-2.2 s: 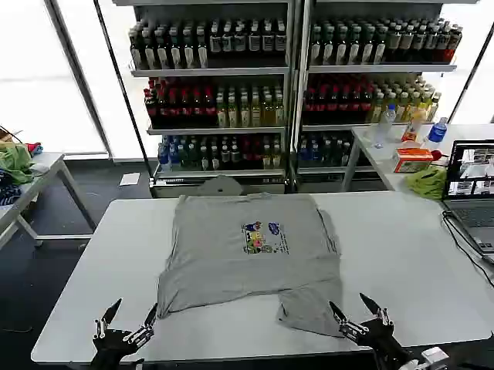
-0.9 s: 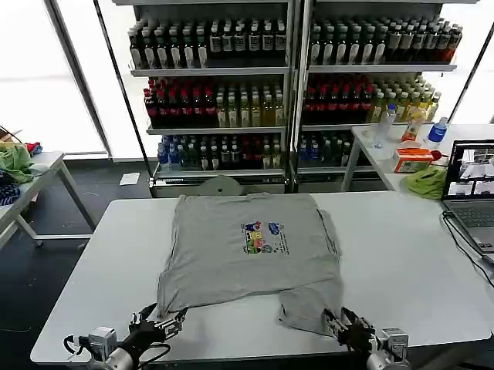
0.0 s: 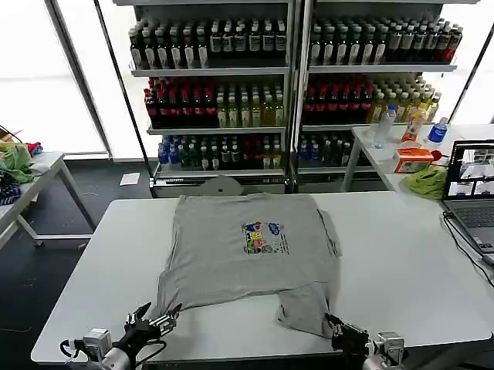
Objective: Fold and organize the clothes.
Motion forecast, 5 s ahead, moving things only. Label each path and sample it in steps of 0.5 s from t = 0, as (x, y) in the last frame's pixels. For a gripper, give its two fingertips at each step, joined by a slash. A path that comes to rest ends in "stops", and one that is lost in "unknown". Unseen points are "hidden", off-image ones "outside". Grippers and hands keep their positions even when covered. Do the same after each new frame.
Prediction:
gray printed shirt: (253, 254) (253, 254) (249, 260) (244, 266) (240, 274) (239, 272) (240, 260) (240, 251) stops
robot's left gripper: (161, 304)/(176, 304) (171, 309)/(171, 309) (168, 314)/(169, 314) (155, 324)/(156, 324) (140, 339)/(140, 339) (137, 322)/(138, 322) (148, 283)/(148, 283) (150, 260)/(151, 260) (147, 258)/(170, 256) (138, 257)/(162, 255) (139, 276)/(164, 275)
robot's right gripper: (332, 316)/(332, 316) (332, 316)/(332, 316) (328, 314)/(328, 314) (330, 321)/(330, 321) (332, 339)/(332, 339) (326, 313)/(326, 313) (319, 276)/(319, 276) (313, 256)/(313, 256) (290, 246)/(313, 242) (295, 237)/(319, 232) (311, 265)/(336, 261)

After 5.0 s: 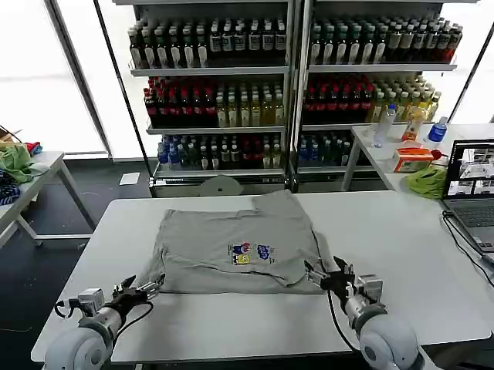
gray printed shirt: (240, 249) (240, 249) (240, 249) (239, 251) (236, 260) (232, 273) (228, 287) stops
robot's left gripper: (139, 276)/(164, 275) (143, 285)/(168, 284) (155, 286)/(156, 286) (155, 287)/(156, 287) (150, 294)/(150, 294) (138, 309)/(138, 309) (125, 329)/(135, 327) (106, 331)/(135, 328) (102, 305)/(130, 305) (117, 273)/(142, 276) (131, 255)/(153, 258)
robot's right gripper: (311, 265)/(336, 261) (327, 282)/(327, 282) (326, 286)/(326, 286) (325, 286)/(325, 286) (327, 292)/(327, 292) (328, 311)/(328, 311) (314, 329)/(341, 319) (315, 320)/(341, 311) (316, 274)/(340, 265) (301, 227)/(322, 220) (283, 208)/(302, 203)

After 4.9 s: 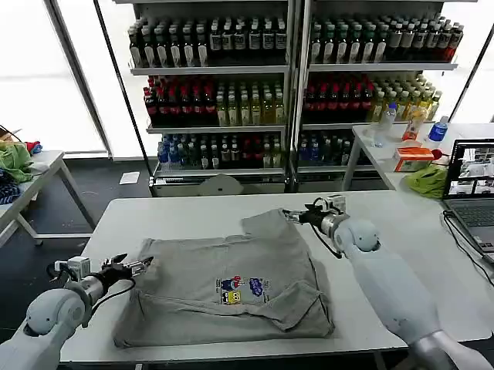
gray printed shirt: (228, 288) (228, 288) (228, 288) (228, 288) (228, 288) (228, 287) (228, 286) (228, 287) (228, 299) (229, 303) (229, 305)
robot's left gripper: (130, 257)/(152, 260) (138, 244)/(159, 246) (144, 239)/(164, 241) (151, 244)/(154, 244) (154, 247)/(154, 247) (154, 243)/(154, 243) (151, 239)/(151, 239) (145, 246)/(145, 246) (139, 266)/(139, 266) (131, 305)/(155, 311) (118, 301)/(145, 306)
robot's right gripper: (285, 209)/(304, 204) (275, 213)/(288, 210) (278, 214)/(278, 214) (276, 214)/(276, 214) (275, 213)/(275, 213) (275, 211)/(275, 211) (281, 205)/(281, 205) (294, 214)/(294, 214) (309, 244)/(309, 244) (302, 285)/(326, 277) (316, 266)/(341, 258)

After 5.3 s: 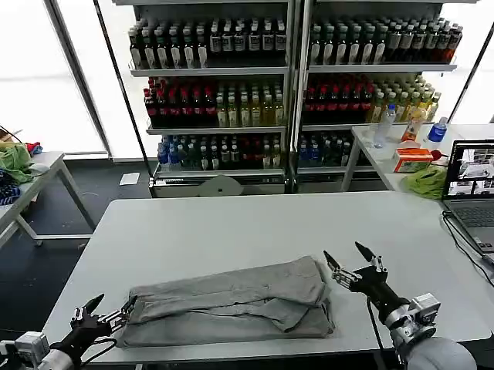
gray printed shirt: (230, 307) (230, 307) (230, 307) (231, 307) (218, 305) (134, 303) (115, 300) (144, 302) (149, 304) stops
robot's left gripper: (109, 296)/(137, 298) (113, 306)/(141, 301) (139, 312)/(141, 312) (149, 314)/(149, 313) (136, 305)/(136, 305) (51, 288)/(51, 288) (18, 263)/(19, 263) (113, 265)/(113, 265) (163, 286)/(163, 286) (162, 288)/(187, 289) (146, 274)/(172, 271)
robot's right gripper: (330, 250)/(356, 242) (345, 248)/(372, 240) (345, 246)/(373, 237) (345, 245)/(373, 236) (343, 245)/(371, 237) (339, 241)/(367, 232) (340, 241)/(368, 232) (345, 244)/(374, 236) (343, 248)/(371, 239) (341, 251)/(369, 242) (340, 250)/(368, 241)

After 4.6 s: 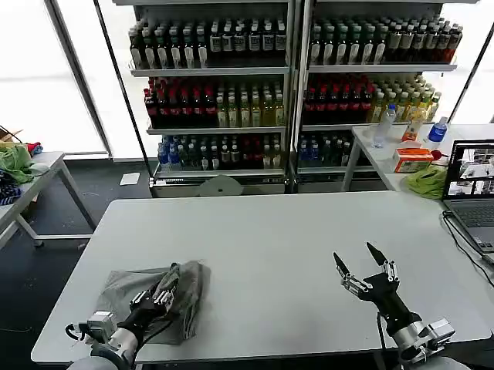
gray printed shirt: (149, 304) (149, 304) (149, 304) (149, 304) (151, 304) (140, 303) (86, 302) (51, 296) (81, 291) (154, 289) (184, 288)
robot's left gripper: (160, 285)/(186, 285) (136, 271)/(162, 266) (89, 290)/(116, 281) (87, 303)/(113, 292) (113, 301)/(113, 300) (114, 298)/(115, 298) (60, 293)/(60, 292) outside (89, 275)/(90, 275) (194, 277)/(219, 274) (214, 254)/(238, 249)
robot's right gripper: (340, 251)/(368, 242) (340, 251)/(368, 242) (335, 251)/(363, 242) (332, 248)/(359, 239) (332, 247)/(359, 238) (331, 248)/(358, 238) (326, 245)/(353, 235) (320, 243)/(346, 233) (320, 246)/(346, 236) (317, 256)/(343, 247) (297, 264)/(321, 259)

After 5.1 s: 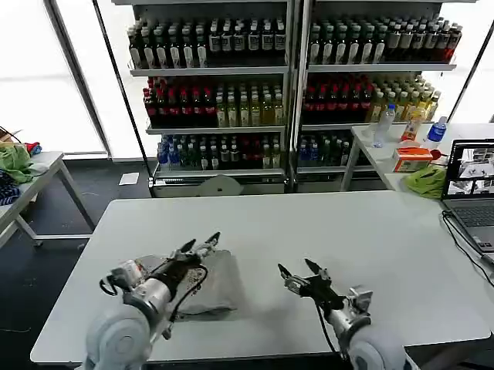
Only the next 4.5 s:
gray printed shirt: (184, 288) (184, 288) (182, 288) (180, 289) (218, 283) (253, 277) stops
robot's left gripper: (207, 247)/(230, 241) (157, 231)/(180, 226) (134, 232)/(158, 226) (127, 234)/(151, 227) (122, 232)/(147, 225) (125, 236)/(149, 228) (127, 242)/(152, 234) (117, 247)/(146, 243) (113, 264)/(145, 263) (102, 276)/(136, 276)
robot's right gripper: (290, 264)/(314, 259) (242, 265)/(262, 261) (222, 278)/(232, 276) (224, 278)/(224, 278) (251, 270)/(251, 270) (284, 269)/(305, 264) (305, 249)/(328, 241) (322, 234)/(347, 225) (335, 252)/(361, 244) (330, 267)/(356, 257)

